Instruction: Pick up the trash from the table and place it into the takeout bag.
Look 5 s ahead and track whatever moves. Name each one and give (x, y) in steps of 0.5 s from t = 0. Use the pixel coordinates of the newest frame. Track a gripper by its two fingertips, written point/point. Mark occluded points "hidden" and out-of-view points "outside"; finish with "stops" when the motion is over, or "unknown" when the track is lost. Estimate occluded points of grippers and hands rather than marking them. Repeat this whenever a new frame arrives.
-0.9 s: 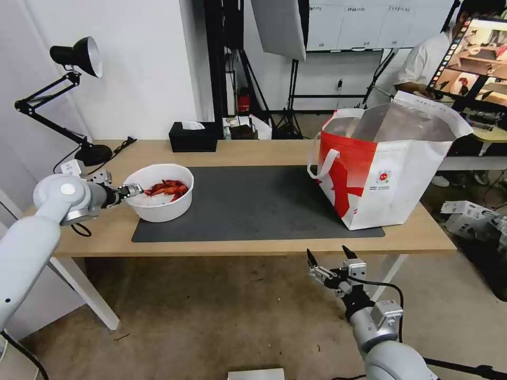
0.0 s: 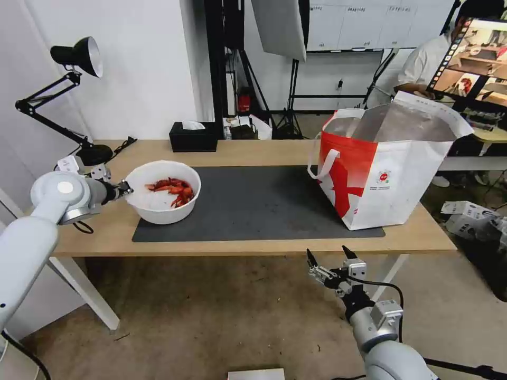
white plastic bowl with crayfish shells: (162, 192) (201, 118) (326, 69) (368, 89) (382, 119) hidden hidden hidden hidden hidden hidden
robot's left gripper: (131, 189)/(131, 189) (167, 118)/(167, 117) (284, 62)/(285, 62) (333, 76)/(333, 76) (356, 98)/(356, 98) (348, 117)/(367, 123) (295, 103)/(331, 113) (177, 143)/(213, 152) (110, 229)/(152, 229) (117, 267)/(157, 263) (123, 253)/(162, 249)

